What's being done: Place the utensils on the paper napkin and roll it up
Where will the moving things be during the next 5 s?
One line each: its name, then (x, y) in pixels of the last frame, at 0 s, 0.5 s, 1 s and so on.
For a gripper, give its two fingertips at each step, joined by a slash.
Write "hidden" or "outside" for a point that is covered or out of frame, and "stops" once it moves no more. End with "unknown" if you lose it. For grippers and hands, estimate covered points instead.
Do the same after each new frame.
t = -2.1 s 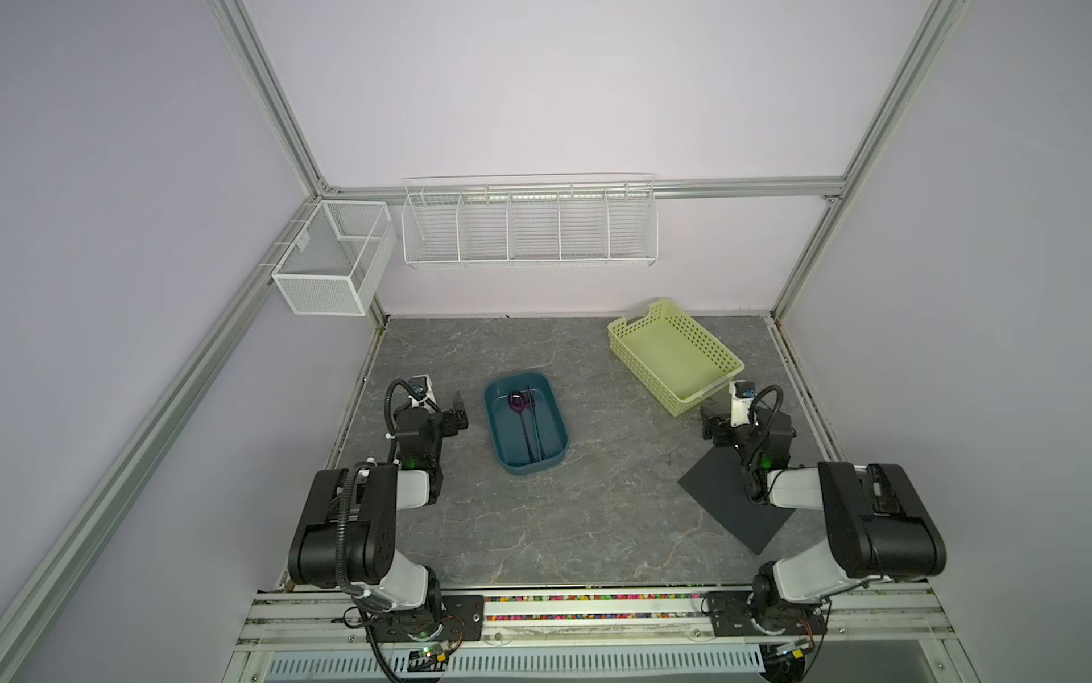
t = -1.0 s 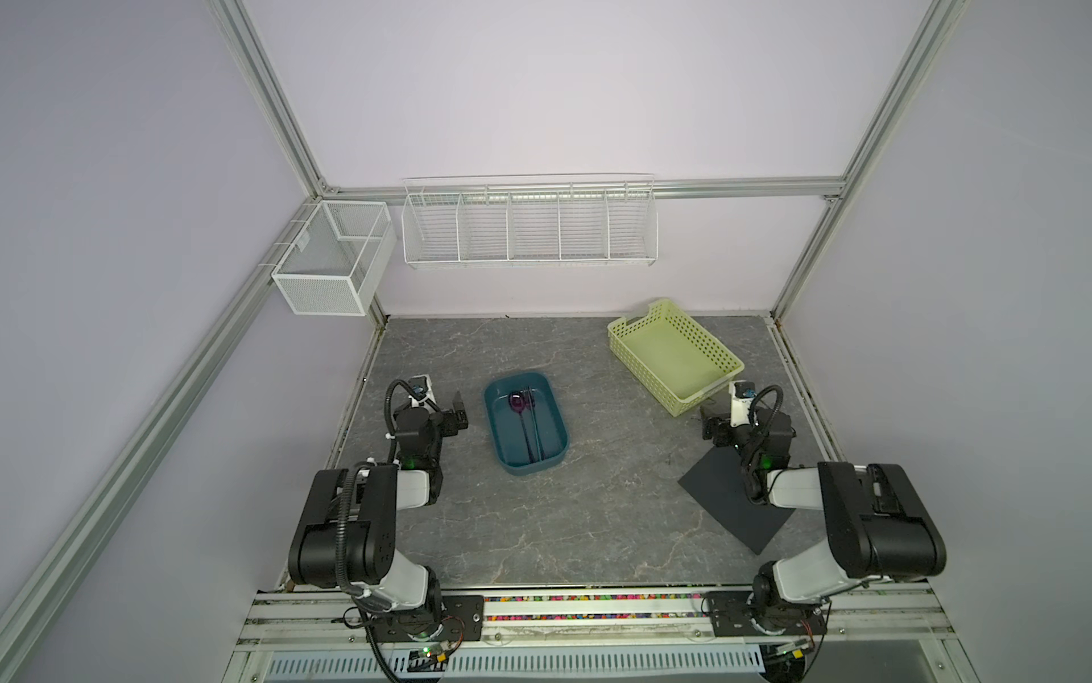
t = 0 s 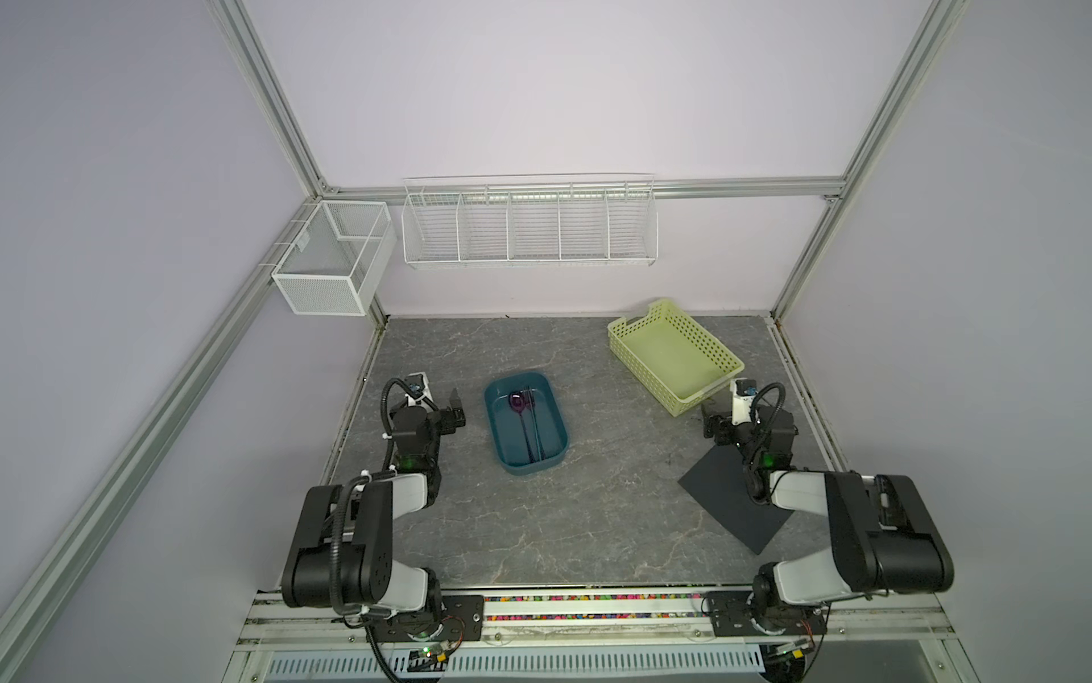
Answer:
dark gray paper napkin: (742, 490) (742, 490) (742, 490) (742, 490) (742, 490) (741, 489) (736, 486) (712, 482) (657, 497) (621, 499) (616, 502)
left gripper: (452, 391)/(457, 391) (448, 377)/(455, 377) (461, 372)/(469, 376) (473, 389)/(479, 396) (480, 399)/(484, 410) stops
right gripper: (701, 406)/(708, 405) (689, 385)/(696, 381) (662, 372)/(669, 367) (664, 414)/(672, 406) (672, 463)/(681, 452) (671, 486)/(680, 475) (665, 488)/(672, 479) (638, 490)/(645, 482) (585, 499)/(592, 490) (549, 502)/(555, 493) (543, 509)/(549, 497)

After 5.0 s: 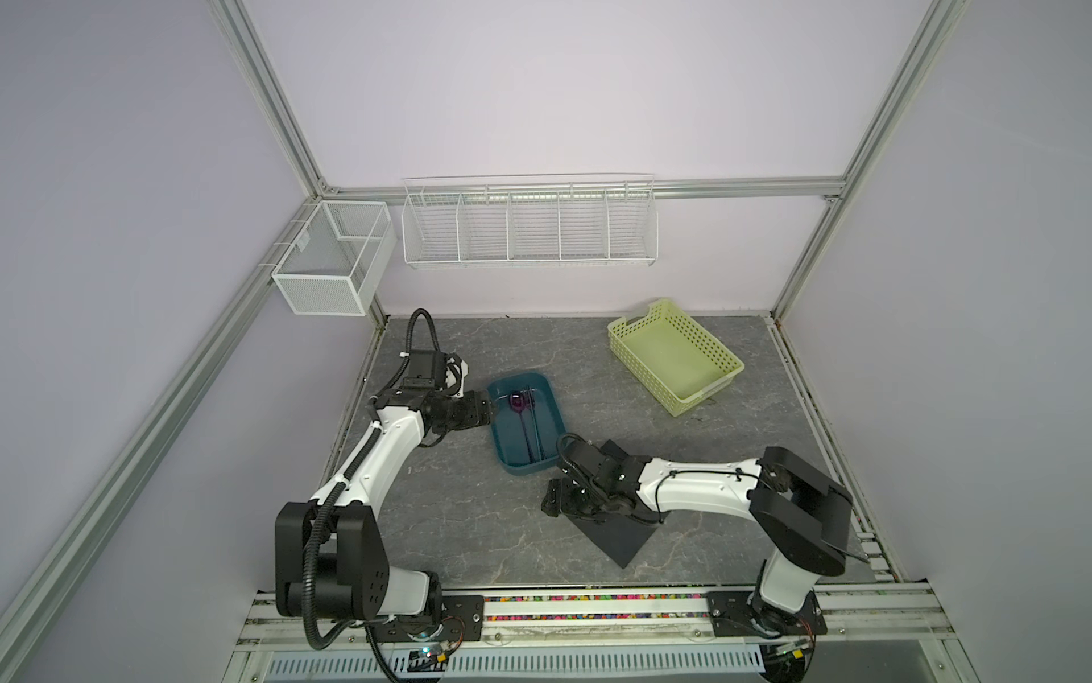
left gripper: (486, 405)/(490, 417) (488, 408)/(493, 418) (489, 410)/(496, 416) (490, 406)/(499, 408) (493, 396)/(500, 398) (497, 389)/(508, 391) (515, 392)/(530, 394) (517, 402)/(532, 403) stops
right gripper: (543, 509)/(549, 497) (544, 490)/(553, 476) (581, 474)/(587, 461) (615, 470)/(620, 456) (628, 463)/(633, 449) (638, 462)/(643, 448) stops

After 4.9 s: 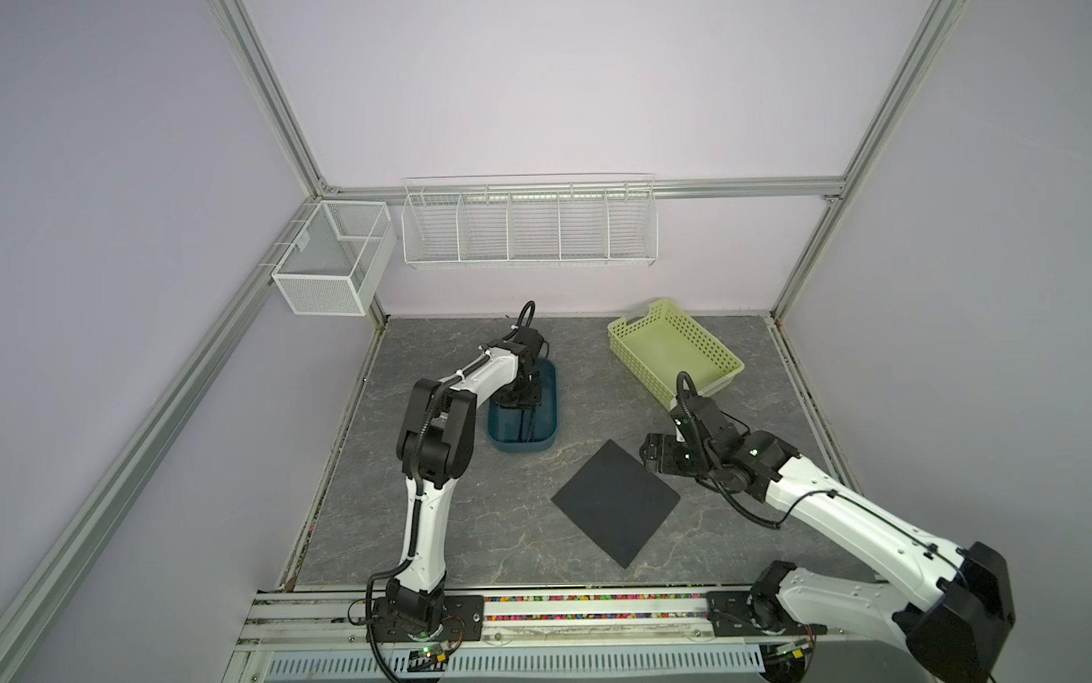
purple spoon: (522, 403) (522, 403) (519, 401) (516, 400) (514, 398) (550, 426) (579, 451) (599, 473) (599, 482) stops
left gripper: (519, 406)/(526, 406) (519, 405)/(526, 405) (515, 403)/(522, 403) (513, 397)/(520, 397) (510, 391)/(517, 391) (546, 419)/(553, 419) (576, 445)/(583, 445) (595, 470)/(602, 470) (595, 480)/(602, 480) stops
right gripper: (640, 458)/(645, 444) (640, 458)/(645, 444) (640, 458)/(645, 444) (653, 456)/(657, 442) (665, 454)/(669, 441) (693, 451)/(698, 436) (711, 449)/(716, 434) stops

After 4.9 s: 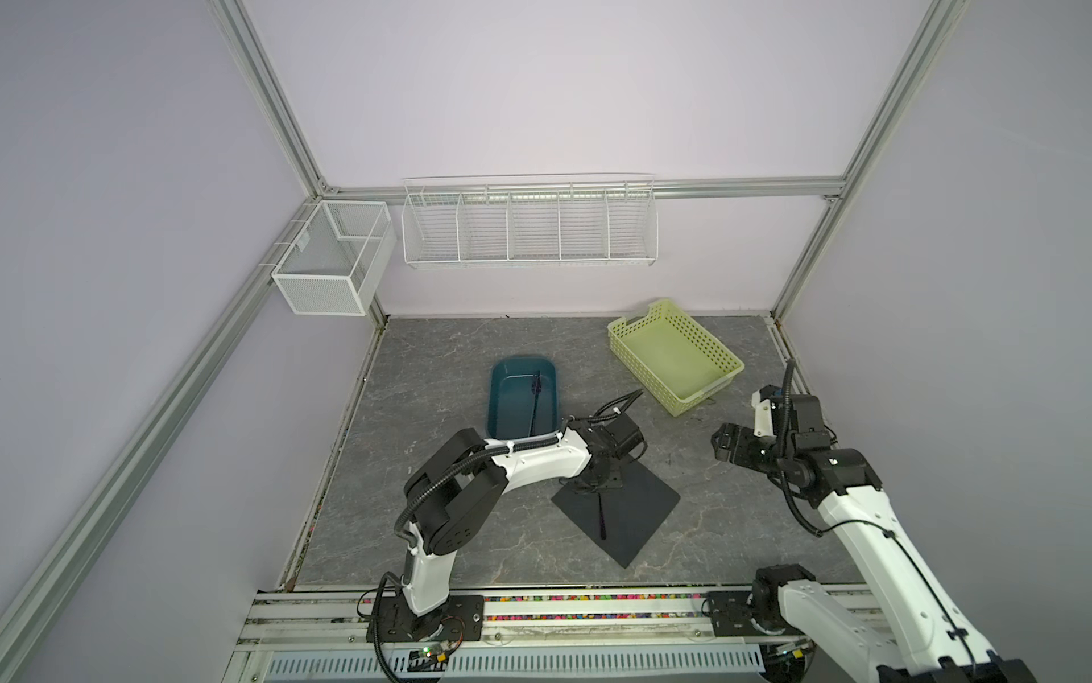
left gripper: (595, 488)/(602, 488) (597, 483)/(604, 483) (595, 483)/(604, 483) (593, 480)/(605, 480) (591, 475)/(606, 475) (588, 464)/(605, 464) (571, 431)/(587, 433) (540, 409)/(555, 410) (524, 401)/(540, 402) (523, 405)/(539, 406) (526, 409)/(540, 409)

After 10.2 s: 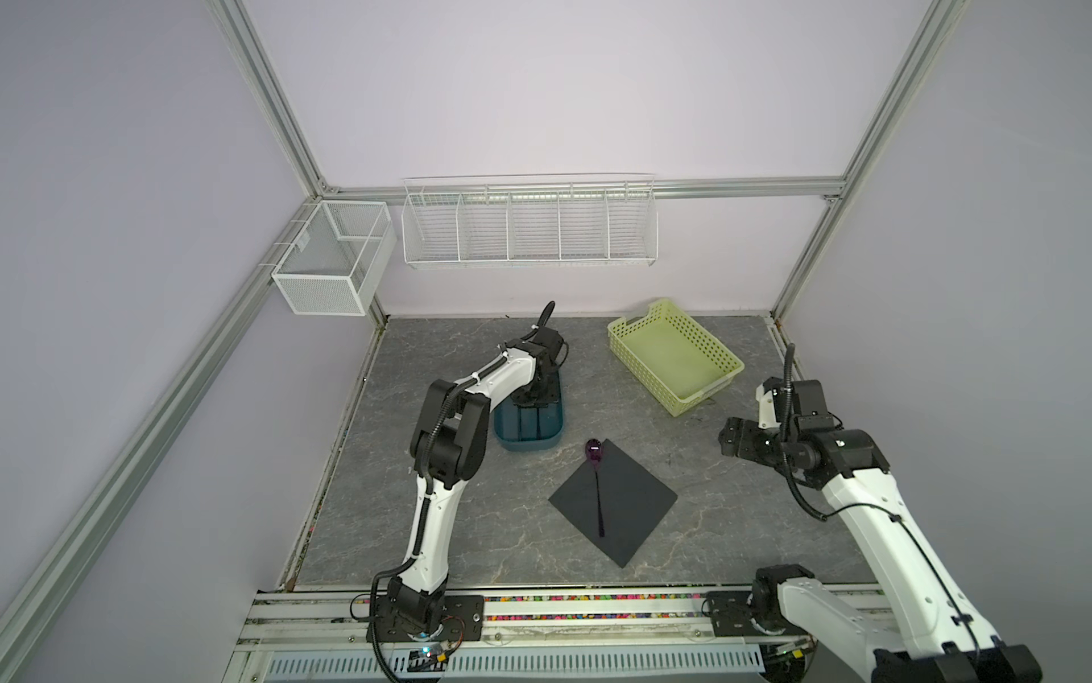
purple fork: (537, 403) (539, 403) (537, 403) (536, 398) (539, 399) (560, 425) (593, 460) (613, 482) stops
left gripper: (532, 405)/(544, 405) (536, 400)/(543, 400) (534, 400)/(541, 400) (533, 387)/(540, 387) (536, 385)/(543, 385) (557, 410)/(564, 410) (589, 449)/(596, 449) (609, 471)/(616, 471) (610, 476)/(617, 476) stops

